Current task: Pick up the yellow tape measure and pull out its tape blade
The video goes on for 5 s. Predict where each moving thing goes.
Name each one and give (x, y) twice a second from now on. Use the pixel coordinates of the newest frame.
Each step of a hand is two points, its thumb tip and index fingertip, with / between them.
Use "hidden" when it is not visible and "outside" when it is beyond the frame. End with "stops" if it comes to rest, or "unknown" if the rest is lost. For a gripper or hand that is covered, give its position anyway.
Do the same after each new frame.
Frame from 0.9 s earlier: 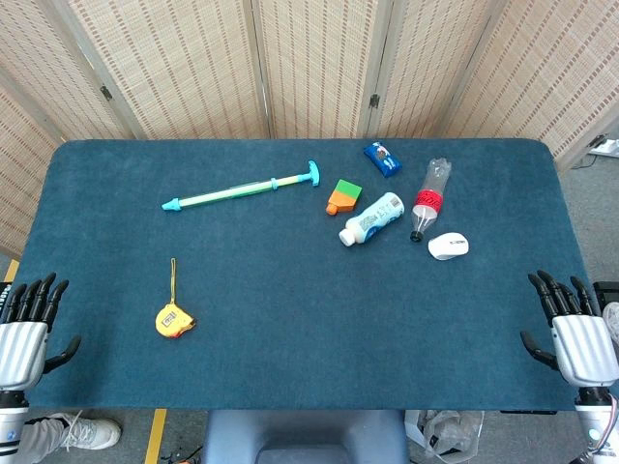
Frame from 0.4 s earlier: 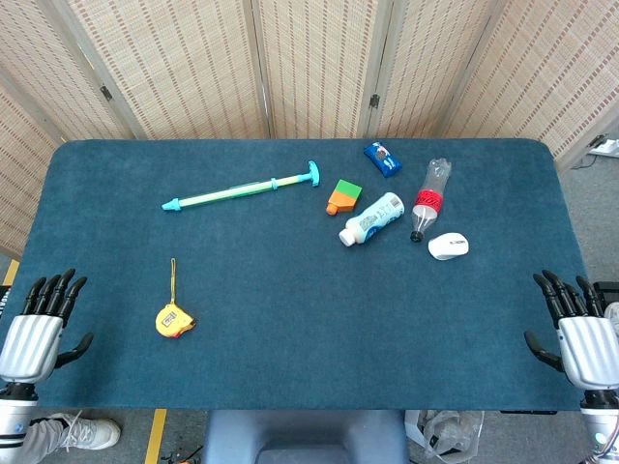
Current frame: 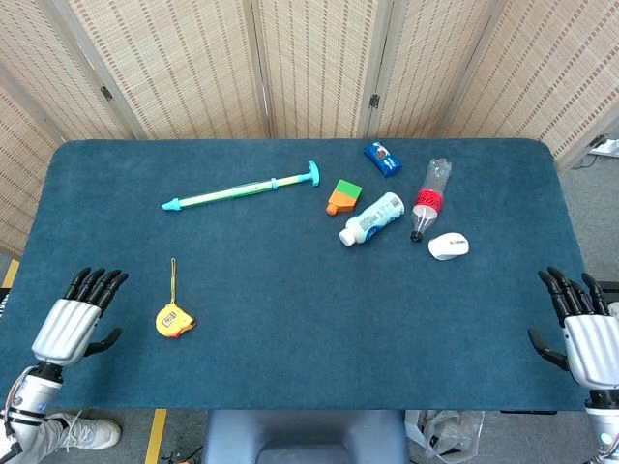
yellow tape measure: (174, 321) (174, 321) (174, 321) (174, 322) (173, 323) (173, 323) (173, 322) (176, 321) (179, 313) (187, 293) (206, 276)
left robot hand: (120, 330)/(127, 275) (142, 336)/(160, 285) (159, 341)/(183, 297) (161, 339)/(183, 303) (159, 340)/(179, 306) (161, 340)/(179, 304) (161, 338)/(178, 303) (165, 336)/(181, 304) (170, 329)/(184, 295) (179, 310)/(192, 275) (198, 295)/(212, 257)
right robot hand: (530, 331)/(540, 272) (530, 331)/(540, 273) (530, 333)/(541, 275) (531, 334)/(541, 277) (531, 334)/(540, 277) (532, 336)/(542, 279) (534, 335)/(544, 279) (534, 335)/(543, 279) (525, 332)/(531, 277) (461, 317)/(452, 273) (385, 302)/(374, 271)

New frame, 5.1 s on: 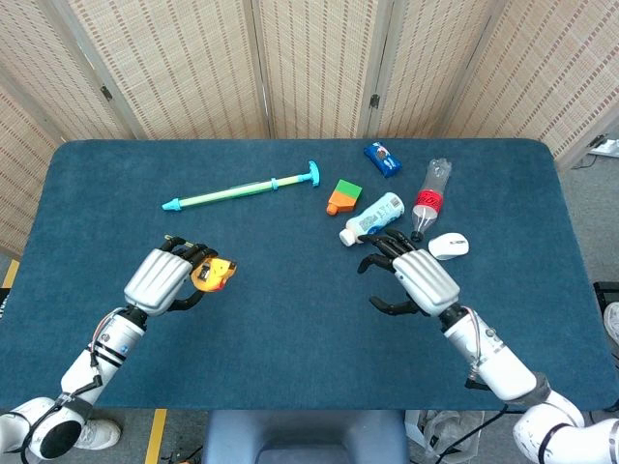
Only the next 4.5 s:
yellow tape measure: (211, 274) (238, 280) (251, 283) (255, 283) (254, 282) (251, 280) (249, 280) (242, 278) (218, 274) (200, 274)
left robot hand: (202, 292)/(217, 253) (229, 297)/(244, 258) (242, 301)/(257, 263) (246, 301)/(261, 262) (244, 299)/(260, 260) (242, 297)/(256, 258) (240, 297)/(254, 258) (233, 296)/(247, 257) (209, 291)/(222, 255) (192, 291)/(205, 256)
right robot hand: (370, 299)/(359, 271) (324, 289)/(316, 266) (296, 288)/(290, 269) (284, 285)/(279, 273) (281, 286)/(278, 275) (281, 285)/(282, 278) (281, 283)/(285, 277) (285, 280)/(289, 276) (316, 281)/(321, 277) (348, 285)/(354, 281)

